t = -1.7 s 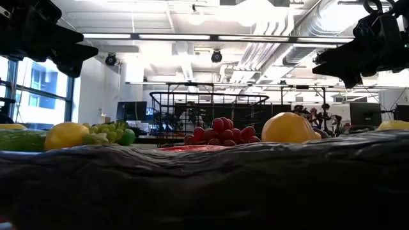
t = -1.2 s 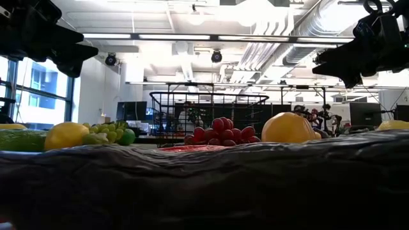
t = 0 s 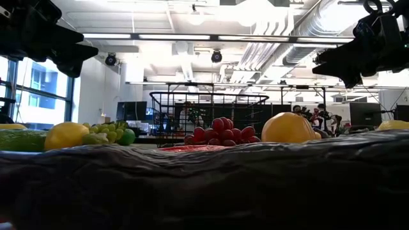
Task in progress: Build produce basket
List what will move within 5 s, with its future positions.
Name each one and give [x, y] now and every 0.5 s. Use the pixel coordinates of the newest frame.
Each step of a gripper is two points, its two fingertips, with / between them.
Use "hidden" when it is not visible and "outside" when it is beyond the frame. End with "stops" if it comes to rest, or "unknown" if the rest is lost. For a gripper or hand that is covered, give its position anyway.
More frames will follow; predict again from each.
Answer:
robot's right gripper: [317, 60]/[312, 71] [317, 60]/[312, 71] [317, 59]/[312, 72] [320, 56]/[312, 74] [321, 51]/[316, 70] [308, 34]/[302, 53] [323, 42]/[316, 62] [362, 73]/[357, 85] [395, 94]/[375, 100] outside/[391, 114] outside/[398, 127]

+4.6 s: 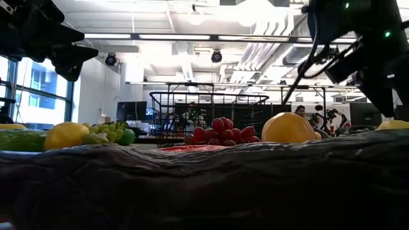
orange mango: hidden hidden hidden hidden [382, 121] [310, 79] [273, 70] [236, 61] [228, 86] [220, 108] [207, 122]
orange mango: [289, 130] [297, 130] stops
robot's left gripper: [98, 53]/[86, 40] [98, 53]/[86, 40] [98, 53]/[86, 40] [98, 53]/[86, 40] [100, 56]/[90, 40] [104, 61]/[99, 45] [104, 57]/[99, 41] [104, 58]/[100, 41] stops
robot's right gripper: outside/[392, 117] outside/[398, 129] outside outside [388, 125]/[385, 120] [298, 75]/[305, 78] [243, 54]/[251, 60] [223, 50]/[229, 56] [223, 85]/[229, 89] [223, 107]/[229, 109] [224, 109]/[232, 110]

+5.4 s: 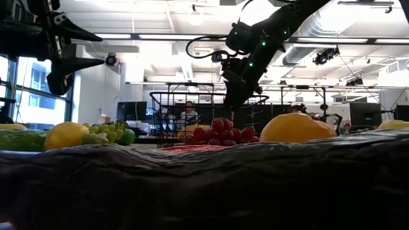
robot's left gripper: [105, 62]/[104, 43] [106, 64]/[105, 43] [107, 51]/[106, 29] [102, 31]/[102, 9] [90, 30]/[94, 5] [37, 72]/[50, 54] [20, 97]/[36, 88] [9, 106]/[24, 102] outside/[15, 115] outside/[14, 123] outside/[10, 137]
robot's right gripper: [224, 109]/[233, 110] [224, 104]/[233, 105] [227, 93]/[236, 96] [225, 89]/[236, 94] [221, 73]/[233, 80] [221, 72]/[233, 79] [224, 74]/[235, 80] stops

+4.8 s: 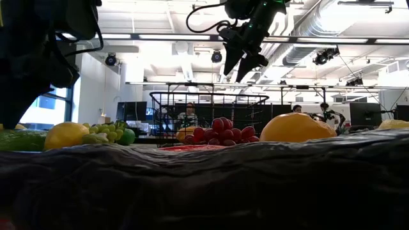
yellow lemon: [8, 134] [8, 134] [23, 123] [76, 85] [125, 63] [161, 62] [176, 81] [176, 95] [177, 104] [183, 132] [184, 137]
robot's left gripper: outside/[10, 130] outside/[3, 145] [7, 125]/[16, 126] [81, 85]/[93, 80] [124, 64]/[133, 59] [161, 63]/[168, 59] [173, 84]/[178, 83] [174, 96]/[176, 97] [172, 97]/[175, 99] [178, 85]/[181, 86] [170, 63]/[170, 59]
robot's right gripper: [226, 75]/[237, 81] [226, 75]/[237, 81] [226, 75]/[237, 81] [222, 73]/[232, 79] [225, 76]/[235, 80] [227, 77]/[237, 81] [227, 77]/[239, 82] [231, 79]/[245, 85] [237, 72]/[252, 77] [258, 51]/[275, 56] [265, 39]/[280, 49]

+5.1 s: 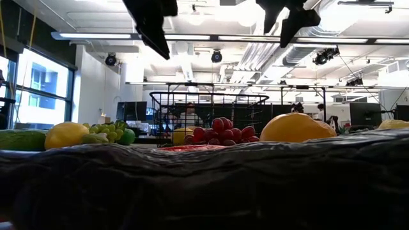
orange mango: [298, 130] [298, 130] [298, 130] [298, 130] [300, 130] [305, 130] [311, 129] [286, 99] [254, 62] [210, 61] [214, 70]
robot's left gripper: [168, 57]/[167, 53] [150, 45]/[149, 37] [140, 44]/[139, 35] [128, 50]/[127, 41] [105, 60]/[104, 51] [100, 55]/[100, 46] [100, 55]/[100, 46] [101, 57]/[102, 48] [104, 58]/[107, 51] [113, 57]/[118, 49] [117, 56]/[128, 47]
robot's right gripper: [267, 34]/[282, 47] [287, 13]/[285, 33] [310, 11]/[279, 33] [316, 47]/[279, 64] [320, 96]/[281, 104] [327, 143]/[288, 142] [331, 140]/[308, 142] [295, 93]/[283, 100] [255, 60]/[252, 70] [208, 58]/[211, 65] [211, 69]/[215, 73]

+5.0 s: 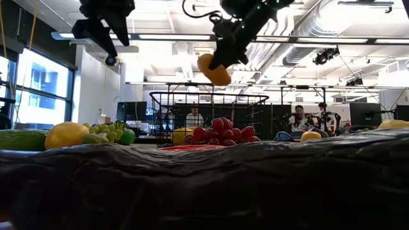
orange mango: [214, 70] [216, 98] [219, 115] [224, 125] [229, 134] stops
robot's left gripper: [117, 56]/[128, 47] [114, 57]/[128, 48] [113, 62]/[127, 54] [114, 66]/[128, 60] [106, 69]/[121, 64] [95, 73]/[111, 73] [103, 90]/[118, 89] [116, 105]/[130, 103] [115, 125]/[128, 124] [116, 132]/[130, 132] [118, 137]/[130, 136]
robot's right gripper: [211, 69]/[215, 73] [211, 98]/[215, 100] [215, 119]/[220, 120] [217, 121]/[224, 122] [214, 112]/[222, 114] [214, 98]/[223, 100] [218, 81]/[226, 84] [217, 78]/[227, 81] stops

